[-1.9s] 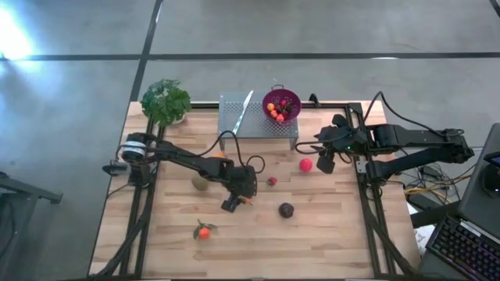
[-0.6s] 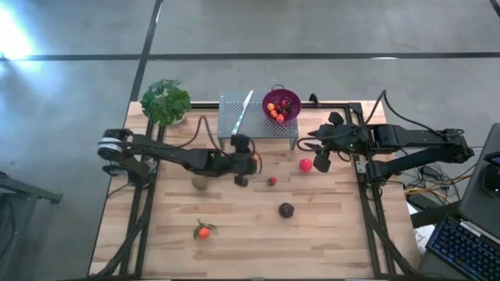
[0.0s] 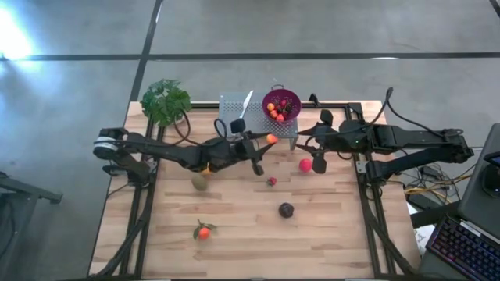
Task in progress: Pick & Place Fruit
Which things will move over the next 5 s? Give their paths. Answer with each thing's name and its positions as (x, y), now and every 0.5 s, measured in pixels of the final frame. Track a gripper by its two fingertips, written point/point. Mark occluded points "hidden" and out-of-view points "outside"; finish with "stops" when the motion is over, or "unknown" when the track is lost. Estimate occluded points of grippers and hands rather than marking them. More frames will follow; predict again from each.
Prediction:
orange-red strawberry: (271, 139) (275, 138) (278, 137) (280, 136) (280, 136) (280, 136) (284, 126) (289, 108) (288, 98) (285, 96) (282, 97)
robot's left gripper: (271, 132)/(275, 141) (279, 130)/(282, 139) (280, 132)/(283, 141) (281, 130)/(284, 139) (281, 129)/(284, 138) (280, 128)/(285, 141) (277, 121)/(284, 140) (275, 116)/(283, 136) (268, 108)/(277, 128) stops
robot's right gripper: (295, 145)/(297, 135) (288, 145)/(289, 138) (287, 143)/(288, 134) (287, 139)/(288, 135) (287, 137)/(287, 137) (287, 137)/(287, 137) (290, 128)/(290, 128) (299, 108)/(299, 108) (294, 97)/(294, 97) (288, 95)/(288, 95) (285, 96)/(285, 96)

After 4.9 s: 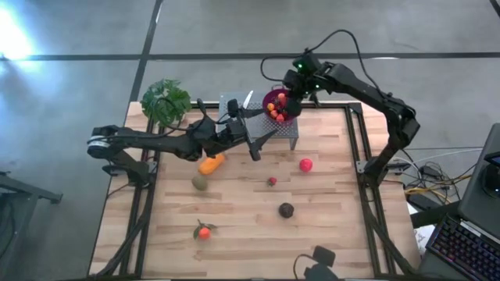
robot's right gripper: (285, 96)/(285, 96) (284, 97)/(284, 97) (284, 98)/(284, 96) (285, 95)/(287, 90) (288, 121)/(289, 113) (291, 155)/(291, 148) (280, 173)/(279, 164) (273, 185)/(271, 175) (269, 190)/(267, 183) stops

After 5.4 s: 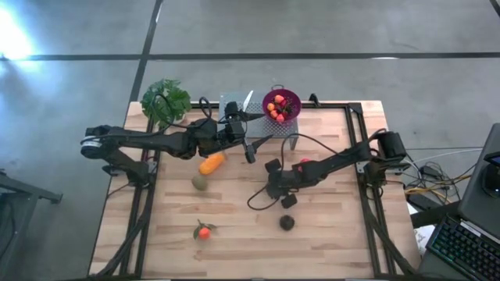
small red strawberry: hidden hidden hidden hidden (287, 124) (282, 108) (281, 103) stops
dark purple round fruit: (287, 222) (287, 235) (284, 225) (277, 218) stops
robot's right gripper: (269, 188)/(267, 185) (268, 185)/(268, 185) (265, 183)/(265, 183) (273, 158)/(273, 158) (284, 125)/(284, 125) (280, 110)/(280, 110) (279, 102)/(279, 102) (275, 101)/(275, 101) (277, 102)/(277, 102) stops

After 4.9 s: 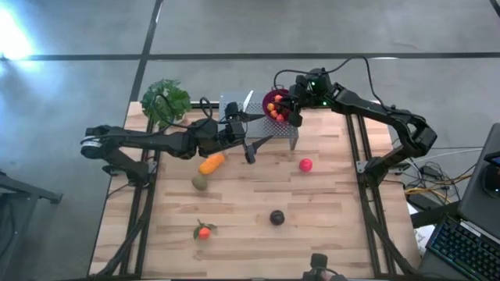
robot's left gripper: (265, 115)/(272, 134) (265, 115)/(272, 134) (265, 115)/(272, 134) (265, 115)/(272, 134) (265, 115)/(272, 134) (265, 115)/(272, 135) (252, 138)/(254, 158) (222, 189)/(220, 209) (210, 219)/(208, 238) (204, 229)/(205, 247) (203, 228)/(204, 245)
robot's right gripper: (278, 104)/(279, 101) (287, 96)/(289, 89) (306, 95)/(312, 83) (310, 124)/(317, 107) (309, 142)/(315, 126) (309, 155)/(315, 140) (308, 162)/(314, 147) (308, 160)/(314, 145) (306, 156)/(313, 141) stops

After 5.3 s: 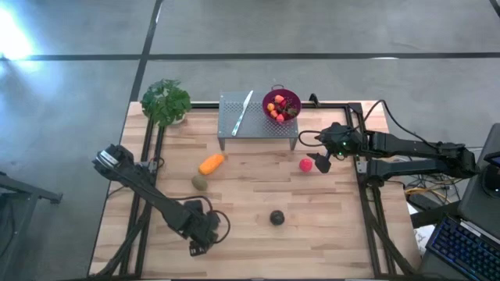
tangerine with green leaves: hidden hidden hidden hidden hidden hidden hidden (253, 191) (270, 171) (277, 156) (284, 148)
robot's left gripper: (201, 224)/(202, 241) (201, 220)/(204, 237) (202, 222)/(204, 234) (201, 228)/(202, 231) (201, 227)/(201, 227) (208, 225)/(208, 225) (228, 207)/(228, 207) (261, 178)/(261, 178) (277, 164)/(277, 164) (286, 144)/(286, 145) (293, 138)/(293, 138)
robot's right gripper: (306, 154)/(314, 139) (306, 154)/(314, 139) (307, 154)/(314, 139) (307, 154)/(314, 139) (307, 154)/(314, 139) (307, 154)/(314, 139) (306, 154)/(314, 139) (297, 159)/(300, 140) (295, 159)/(296, 139) (297, 150)/(298, 131) (295, 149)/(294, 130)

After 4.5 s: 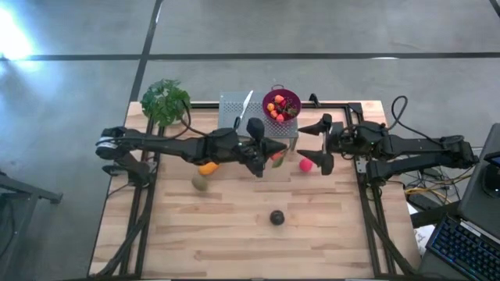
tangerine with green leaves: (277, 156) (284, 148) (284, 148) (285, 148) (286, 148) (288, 149) (290, 136) (290, 115) (290, 105) stops
robot's left gripper: (286, 144)/(286, 145) (293, 138)/(293, 138) (293, 137)/(293, 137) (293, 137)/(293, 137) (293, 137)/(293, 137) (293, 129)/(293, 140) (289, 125)/(291, 138) (290, 131)/(292, 144) (288, 139)/(290, 153) (272, 146)/(272, 162) (269, 145)/(270, 162)
robot's right gripper: (297, 150)/(298, 131) (295, 149)/(294, 130) (295, 143)/(295, 132) (295, 138)/(295, 137) (295, 138)/(295, 138) (296, 137)/(296, 137) (297, 126)/(297, 126) (297, 106)/(297, 106) (292, 96)/(292, 96) stops

